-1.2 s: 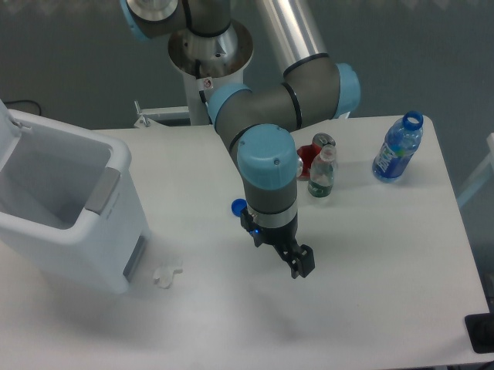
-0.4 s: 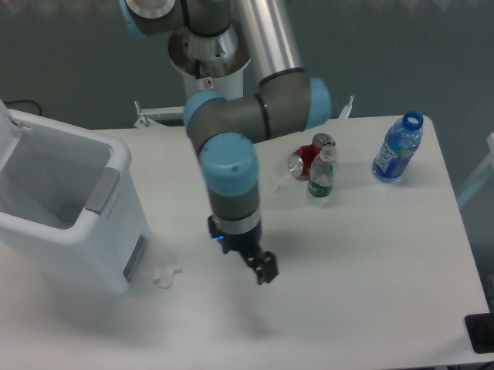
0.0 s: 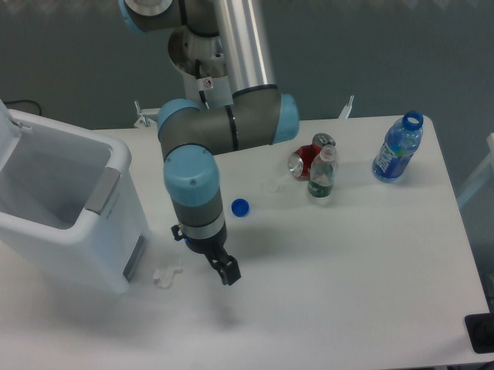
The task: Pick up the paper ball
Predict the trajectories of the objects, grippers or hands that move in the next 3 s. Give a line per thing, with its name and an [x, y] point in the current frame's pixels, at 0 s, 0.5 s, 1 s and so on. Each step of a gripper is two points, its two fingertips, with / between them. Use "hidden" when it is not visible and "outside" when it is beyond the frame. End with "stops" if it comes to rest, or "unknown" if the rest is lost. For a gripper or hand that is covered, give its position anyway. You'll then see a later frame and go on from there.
white crumpled paper ball: [166, 275] [166, 275] [166, 274] [166, 272] [177, 272] [209, 273] [241, 274]
white trash bin: [66, 202] [66, 202] [61, 202] [56, 203] stops
gripper: [227, 281]/[200, 250] [201, 282]/[180, 249] [178, 288]/[161, 256] [173, 286]/[158, 258] [167, 276]/[166, 273] [197, 290]/[197, 289] [240, 275]/[240, 275]

